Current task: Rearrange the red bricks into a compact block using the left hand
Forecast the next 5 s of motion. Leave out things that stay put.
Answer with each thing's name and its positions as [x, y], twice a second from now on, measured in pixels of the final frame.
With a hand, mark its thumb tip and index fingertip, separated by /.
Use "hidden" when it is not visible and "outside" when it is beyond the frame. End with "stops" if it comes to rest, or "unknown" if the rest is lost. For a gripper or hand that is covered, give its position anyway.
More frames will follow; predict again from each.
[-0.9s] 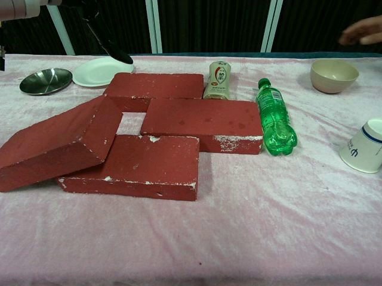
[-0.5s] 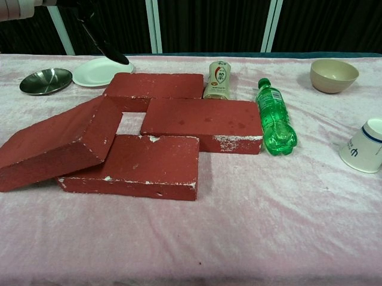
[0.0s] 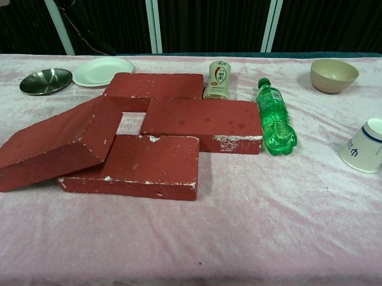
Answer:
red brick: [56, 143] [56, 143] [56, 143] [56, 143] [56, 143] [57, 143] [58, 142] [61, 139] [58, 84] [74, 77] [72, 92]
black and silver robot hand: [100, 52]/[115, 54] [21, 43]/[38, 45] outside [0, 164]/[14, 109] [0, 160]/[44, 104] [16, 165]/[68, 105] [24, 167]/[76, 107] [30, 166]/[82, 106] [33, 108]/[75, 50] [55, 95]/[88, 48] [56, 108]/[97, 66]

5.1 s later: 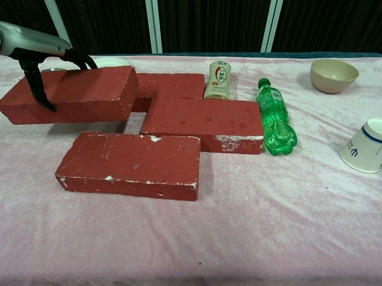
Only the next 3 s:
red brick: [70, 96] [72, 105] [78, 109] [87, 111] [89, 115] [86, 118] [87, 122]
black and silver robot hand: [55, 111]/[98, 70] [58, 120]/[99, 81] [65, 124]/[106, 85] [74, 125]/[114, 86] [77, 130]/[116, 90] [77, 131]/[115, 91] [85, 127]/[121, 85]

